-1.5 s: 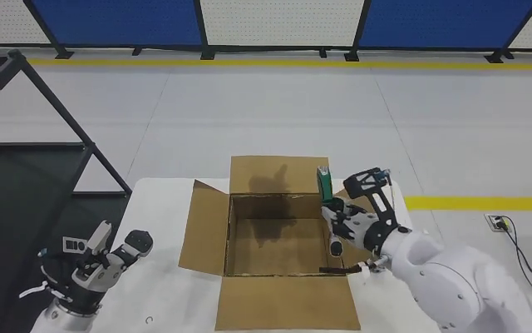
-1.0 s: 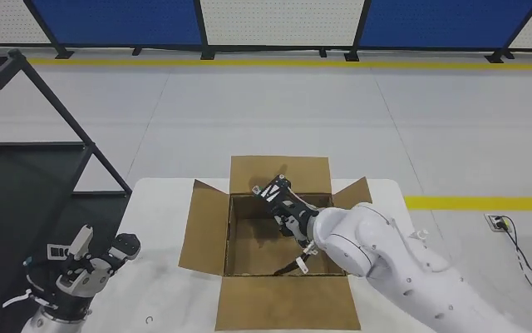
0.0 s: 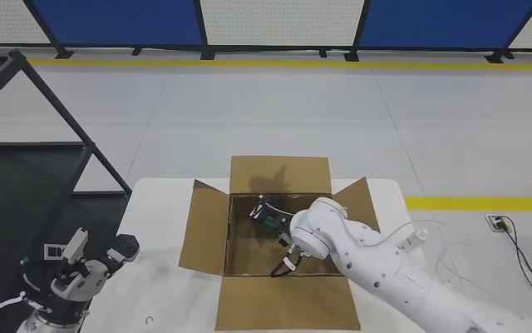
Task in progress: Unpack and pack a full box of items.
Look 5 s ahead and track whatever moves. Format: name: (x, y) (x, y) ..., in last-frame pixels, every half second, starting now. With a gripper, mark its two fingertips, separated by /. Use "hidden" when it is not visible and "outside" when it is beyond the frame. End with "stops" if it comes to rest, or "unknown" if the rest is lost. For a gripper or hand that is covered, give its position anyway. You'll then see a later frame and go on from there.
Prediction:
green-handled ratchet wrench: (286, 232) (288, 235) (290, 238) stops
round metal part: hidden hidden hidden hidden hidden hidden (380, 263) (380, 263) (382, 262) (392, 257) (401, 251)
robot's left gripper: (134, 238)/(79, 231) (135, 241)/(78, 237) (134, 242)/(77, 238) (142, 242)/(87, 238) (150, 243)/(99, 237) (168, 243)/(124, 235) (181, 242)/(141, 234) (177, 241)/(136, 234) (174, 241)/(133, 233) stops
robot's right gripper: (282, 233)/(284, 230) (287, 238)/(289, 235) (281, 249)/(295, 227) (265, 243)/(293, 207) (266, 248)/(305, 204) (338, 235)/(398, 205) (401, 259)/(463, 248) (377, 279)/(425, 269) (361, 273)/(404, 267) (359, 267)/(400, 262) (370, 259)/(389, 257)

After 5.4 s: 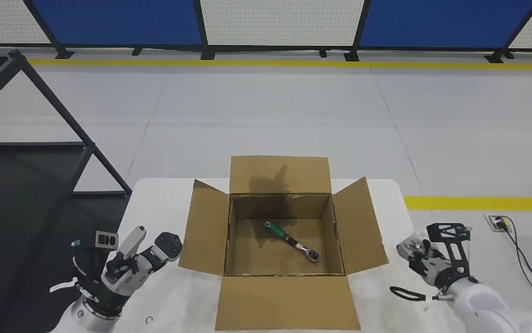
round metal part: (409, 247) (358, 239) (307, 231) (265, 226) (262, 233) stops
robot's left gripper: (178, 238)/(139, 229) (170, 236)/(124, 228) (150, 241)/(96, 236) (143, 243)/(87, 239) (141, 243)/(87, 238) (140, 243)/(86, 237) (144, 243)/(91, 236) (149, 241)/(100, 233) (159, 239)/(115, 229) (172, 238)/(132, 227) (177, 237)/(140, 227)
robot's right gripper: (401, 245)/(419, 245) (386, 209)/(408, 205) (287, 207)/(304, 197) (256, 231)/(269, 221) (253, 238)/(266, 229) (253, 238)/(270, 228) (246, 240)/(281, 220) (254, 232)/(293, 213) (312, 230)/(365, 207) (410, 245)/(473, 246) (407, 255)/(456, 266)

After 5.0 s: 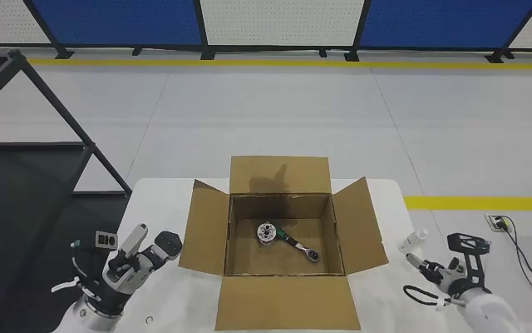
small white bottle: (413, 241) (413, 241) (415, 238) (415, 221) (374, 206) (302, 219) (282, 231) (280, 236) (283, 240) stops
robot's left gripper: (177, 237)/(140, 227) (175, 236)/(138, 227) (176, 236)/(140, 226) (174, 237)/(134, 229) (155, 240)/(107, 235) (134, 242)/(77, 239) (135, 245)/(80, 242) (132, 244)/(77, 242) (135, 245)/(81, 241) (144, 244)/(93, 239) (138, 244)/(88, 240)
robot's right gripper: (407, 255)/(456, 266) (394, 233)/(437, 243) (408, 236)/(419, 239) (419, 213)/(430, 215) (367, 200)/(379, 197) (288, 220)/(297, 213) (275, 236)/(283, 230) (271, 241)/(284, 232) (265, 245)/(294, 225) (265, 245)/(307, 211) (276, 240)/(318, 208)

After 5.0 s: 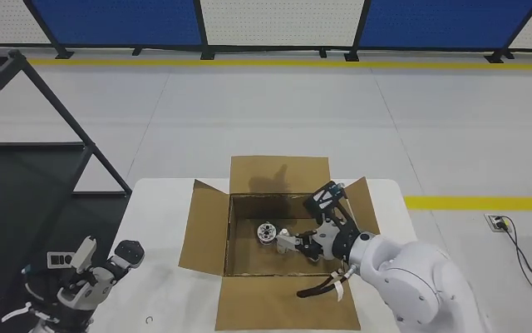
robot's left gripper: (138, 244)/(88, 240) (165, 244)/(135, 229) (170, 242)/(145, 223) (190, 236)/(172, 217) (230, 237)/(220, 213) (251, 241)/(256, 214) (255, 247)/(263, 220) (254, 250)/(265, 222) (253, 247)/(261, 220) (245, 232)/(241, 208) (195, 225)/(173, 207)
robot's right gripper: (276, 240)/(318, 208) (347, 198)/(381, 192) (366, 218)/(386, 220) (329, 231)/(343, 220) (298, 227)/(315, 223) (294, 231)/(309, 228) (293, 234)/(309, 232) (291, 235)/(308, 233) (292, 235)/(308, 232) (311, 246)/(314, 229) (321, 253)/(323, 233)

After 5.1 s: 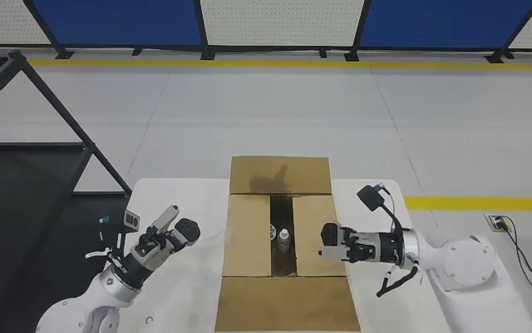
cardboard box: (284, 242) (284, 242) (284, 242) (284, 242) (284, 242) (284, 242) (285, 244) (285, 249) (286, 254) stops
robot's left gripper: (195, 225)/(173, 207) (196, 212)/(174, 191) (196, 190)/(178, 171) (201, 190)/(180, 168) (213, 181)/(207, 158) (211, 181)/(208, 157) (218, 183)/(224, 164) (230, 178)/(240, 164) (232, 177)/(237, 173) (235, 180)/(235, 181) (240, 187)/(239, 190)
robot's right gripper: (321, 253)/(323, 233) (353, 280)/(340, 262) (376, 316)/(363, 301) (371, 319)/(359, 304) outside/(365, 331) outside/(365, 331) outside/(358, 331) outside outside (402, 307)/(373, 315) (384, 297)/(373, 318)

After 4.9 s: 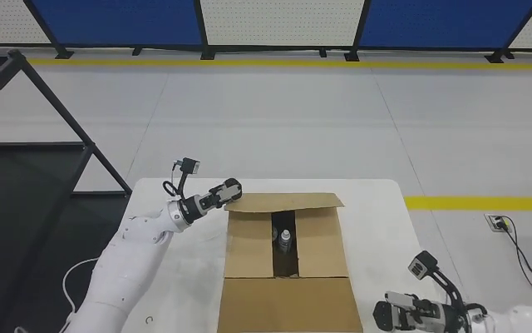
cardboard box: (287, 256) (283, 253) (282, 246) stops
robot's left gripper: (239, 185)/(238, 188) (245, 195)/(243, 201) (243, 202)/(240, 207) (241, 204)/(237, 208) (237, 205)/(232, 208) (236, 201)/(228, 205) (222, 192)/(199, 192) (216, 190)/(186, 189) (208, 205)/(195, 200) (204, 238)/(184, 232) (205, 242)/(186, 233)
robot's right gripper: (387, 295)/(375, 316) (380, 317)/outside (358, 284)/(330, 292) (334, 245)/(322, 253) (340, 219)/(329, 231) (337, 214)/(331, 230) (335, 217)/(328, 232) (332, 217)/(324, 231) (331, 214)/(323, 229) stops

